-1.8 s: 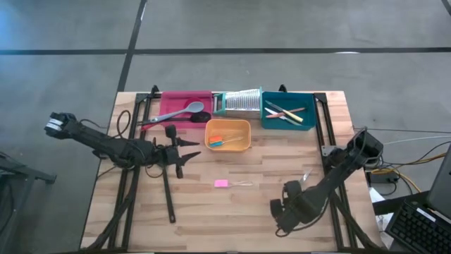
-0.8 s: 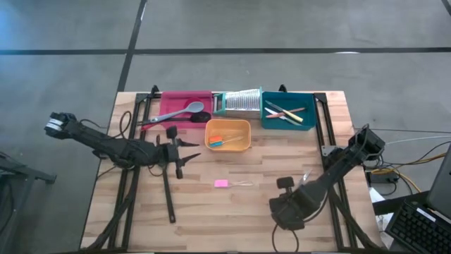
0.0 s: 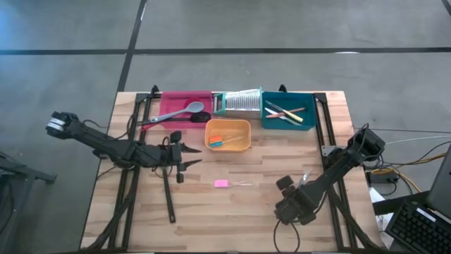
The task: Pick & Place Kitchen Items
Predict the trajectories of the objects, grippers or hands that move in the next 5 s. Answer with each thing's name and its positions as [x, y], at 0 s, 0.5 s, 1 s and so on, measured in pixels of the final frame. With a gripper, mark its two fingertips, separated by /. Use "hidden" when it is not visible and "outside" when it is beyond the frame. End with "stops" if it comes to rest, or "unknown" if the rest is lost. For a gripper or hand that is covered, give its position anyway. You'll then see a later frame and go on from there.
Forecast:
knife with teal and white handle: [297, 189] hidden hidden hidden hidden [262, 186] [260, 187] [259, 190] stops
robot's left gripper: [202, 152]/[202, 160] [202, 152]/[203, 160] [202, 152]/[203, 160] [202, 152]/[203, 160] [204, 154]/[205, 162] [213, 154]/[214, 162] [233, 159]/[234, 167] [254, 182]/[252, 190] [261, 182]/[260, 190] stops
robot's right gripper: [293, 204]/[289, 197] [288, 207]/[284, 202] [286, 207]/[285, 206] [278, 212]/[277, 212] [259, 199]/[259, 198] [262, 183]/[262, 182] [258, 189]/[258, 188] [257, 196]/[257, 195] stops

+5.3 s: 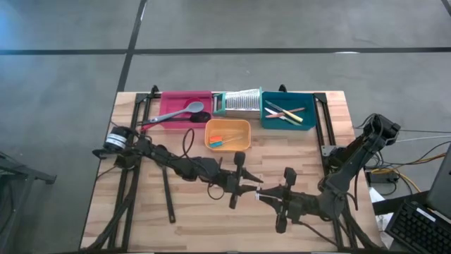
knife with teal and white handle: [258, 190] [260, 190] [237, 182] [224, 177] [222, 176] [228, 177] [234, 178] [235, 178] [235, 178] [235, 179] [251, 162]
robot's left gripper: [263, 182]/[262, 189] [263, 186]/[263, 188] [237, 178]/[236, 179] [226, 175]/[226, 177] [221, 178]/[221, 179] [232, 179]/[232, 180] [234, 180]/[234, 181] [235, 180]/[235, 181] [235, 180]/[234, 181] [238, 177]/[235, 185] [233, 158]/[231, 168]
robot's right gripper: [257, 196]/[257, 194] [257, 196]/[258, 192] [269, 190]/[274, 180] [259, 188]/[261, 181] [255, 187]/[256, 179] [258, 188]/[259, 176] [259, 189]/[261, 178] [255, 186]/[256, 178] [253, 183]/[254, 181] [254, 184]/[254, 182] [258, 179]/[258, 178]

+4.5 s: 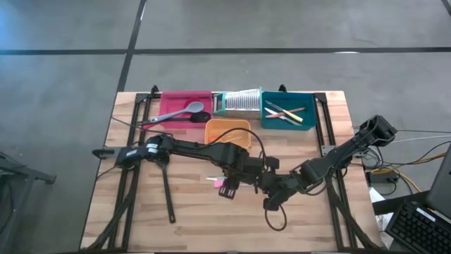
knife with teal and white handle: [235, 179] [251, 162] [267, 145] [283, 129] [292, 120] [293, 113] [291, 112] [288, 113] stops
robot's left gripper: [238, 177]/[235, 185] [233, 158]/[231, 168] [224, 153]/[223, 164] [209, 146]/[209, 158] [203, 149]/[202, 161] stops
robot's right gripper: [254, 184]/[254, 182] [258, 179]/[258, 178] [281, 155]/[282, 154] [299, 137]/[300, 136] [306, 133]/[307, 132] [309, 126]/[310, 125] [301, 125]/[302, 124] [298, 122]/[299, 121] [297, 123]/[298, 122] [298, 120]/[298, 119] [299, 123]/[300, 123]

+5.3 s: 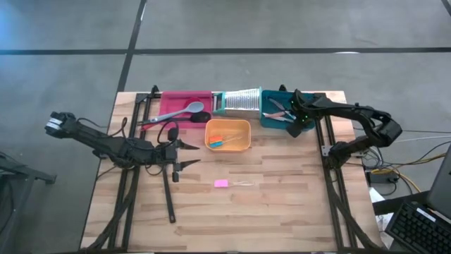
robot's left gripper: [200, 148]/[200, 159] [200, 148]/[201, 159] [214, 154]/[215, 165] [227, 163]/[227, 173] [210, 179]/[209, 190] [184, 177]/[187, 187] [164, 171]/[167, 180] [148, 172]/[152, 181] [160, 178]/[168, 184] [162, 177]/[169, 181] [162, 182]/[170, 185]
robot's right gripper: [299, 124]/[300, 123] [297, 121]/[302, 117] [298, 109]/[302, 106] [299, 111]/[301, 109] [298, 116]/[298, 116] [297, 117]/[297, 117] [297, 117]/[297, 117] [297, 117]/[297, 117] [295, 118]/[295, 118] stops

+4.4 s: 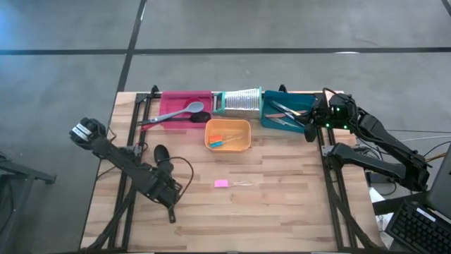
black serving spoon: [166, 182] [169, 181] [172, 181] [175, 180] [177, 154] [180, 129] [180, 118] [178, 118] stops
robot's left gripper: [162, 176]/[170, 181] [164, 183]/[172, 186] [166, 182]/[169, 183] [175, 181]/[177, 184] [188, 165]/[190, 169] [188, 129]/[190, 133] [171, 109]/[173, 113] [170, 106]/[172, 109] [176, 113]/[177, 116] [172, 115]/[174, 118] [169, 115]/[172, 123]

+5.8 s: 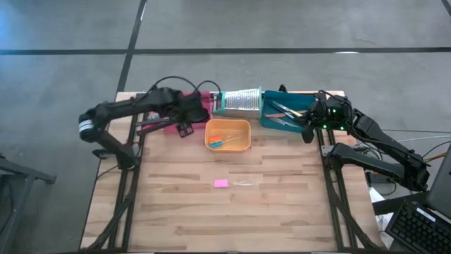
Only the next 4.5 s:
robot's left gripper: [179, 111]/[184, 121] [200, 129]/[203, 142] [211, 157]/[211, 171] [211, 164]/[211, 177] [218, 172]/[217, 185] [223, 182]/[220, 194] [223, 177]/[220, 188] [223, 177]/[220, 186] [219, 184]/[219, 184] [220, 182]/[220, 182]

